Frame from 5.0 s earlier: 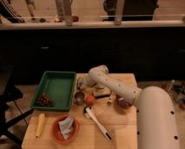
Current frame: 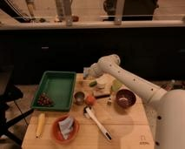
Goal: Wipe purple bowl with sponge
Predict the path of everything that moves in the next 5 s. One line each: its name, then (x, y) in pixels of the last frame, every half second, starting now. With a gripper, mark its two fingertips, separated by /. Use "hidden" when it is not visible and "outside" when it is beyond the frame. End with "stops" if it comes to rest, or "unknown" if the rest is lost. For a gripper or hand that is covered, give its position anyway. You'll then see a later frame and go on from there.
blue sponge: (86, 73) (87, 73) (88, 72) (89, 72) (90, 72) (91, 72) (92, 72) (93, 72) (94, 71) (96, 71) (97, 71)
robot's right gripper: (87, 76)/(87, 75) (89, 75)/(89, 74) (91, 75)/(91, 74) (93, 75)/(93, 73) (94, 75)/(94, 73) (96, 75)/(96, 73) (96, 74)/(97, 73) (98, 74)/(98, 73) stops

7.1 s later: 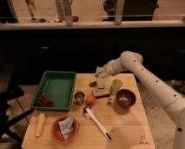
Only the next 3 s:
blue sponge: (99, 72) (102, 72) (105, 73) (108, 74) (111, 74) (115, 75) (117, 75)
robot's right gripper: (99, 74)/(100, 73) (103, 74)/(103, 73) (108, 74)/(108, 73) (111, 74)/(112, 73) (114, 75)/(115, 73) (116, 77)/(116, 75) (117, 78)/(118, 77)

